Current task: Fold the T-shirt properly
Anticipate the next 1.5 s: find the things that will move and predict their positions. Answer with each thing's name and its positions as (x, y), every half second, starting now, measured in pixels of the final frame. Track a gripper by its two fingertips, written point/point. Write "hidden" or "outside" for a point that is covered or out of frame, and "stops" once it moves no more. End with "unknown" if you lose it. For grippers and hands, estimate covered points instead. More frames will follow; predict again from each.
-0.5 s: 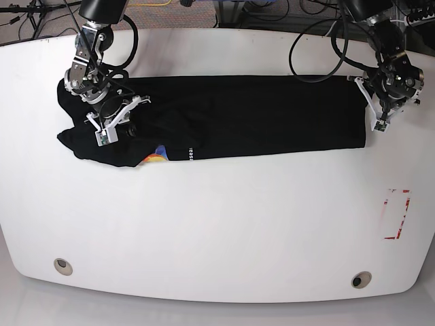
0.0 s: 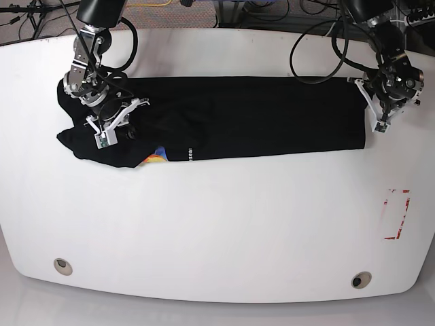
robot's left gripper: (378, 107)/(365, 103) (390, 119)/(376, 115) (409, 119)/(395, 117) (413, 119)/(399, 117)
robot's right gripper: (135, 141)/(134, 141) (135, 149)/(133, 150) (156, 142)/(147, 145) (169, 133)/(161, 137)

